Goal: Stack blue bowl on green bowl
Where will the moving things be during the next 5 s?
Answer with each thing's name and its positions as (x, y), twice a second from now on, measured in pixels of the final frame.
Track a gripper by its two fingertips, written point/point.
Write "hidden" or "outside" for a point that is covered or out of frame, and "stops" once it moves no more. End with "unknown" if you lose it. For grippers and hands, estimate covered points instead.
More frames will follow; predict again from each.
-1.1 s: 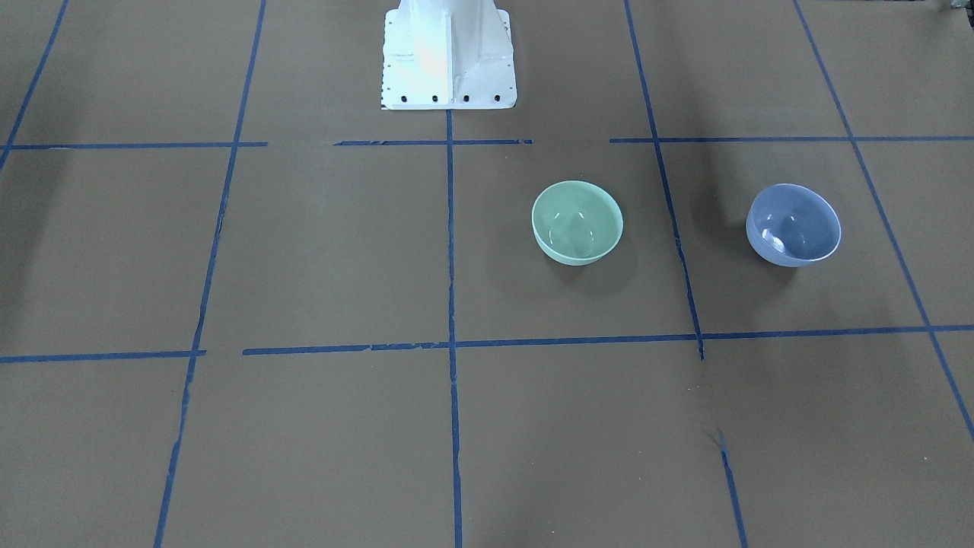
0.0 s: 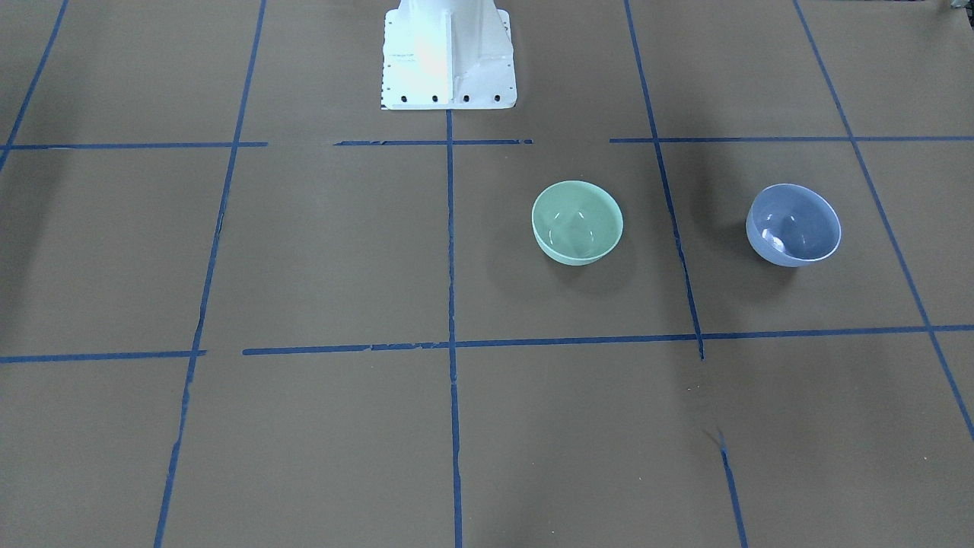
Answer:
blue bowl: (793, 225) (793, 225) (793, 225) (793, 225) (793, 225) (792, 225) (784, 221) (776, 216) (721, 208) (631, 197) (568, 190)
robot's left gripper: outside outside outside outside/(942, 229) (914, 254)/(858, 252) (883, 238)/(831, 233) (857, 229)/(825, 224) (825, 223)/(823, 222) (781, 202)/(779, 201) (651, 175)/(649, 175) (609, 187)/(606, 187)

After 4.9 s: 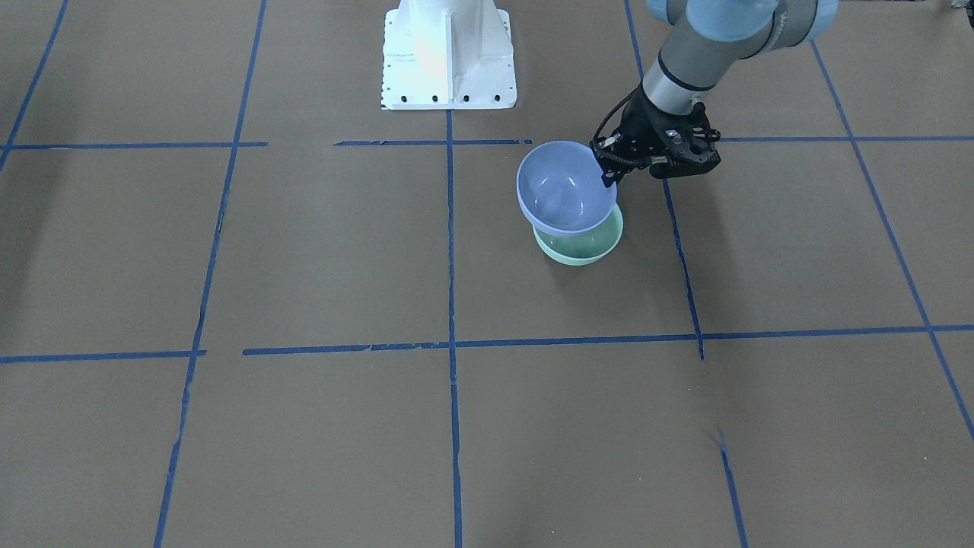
blue bowl: (566, 189) (572, 193) (578, 197) (580, 203) (580, 209) stops
robot's left gripper: (611, 182)/(609, 183) (619, 191)/(617, 191) (624, 193)/(622, 193) (625, 198)/(622, 198) (627, 200)/(619, 200) (664, 198)/(616, 198) (814, 209)/(758, 200) outside/(935, 178) outside/(970, 154) stops

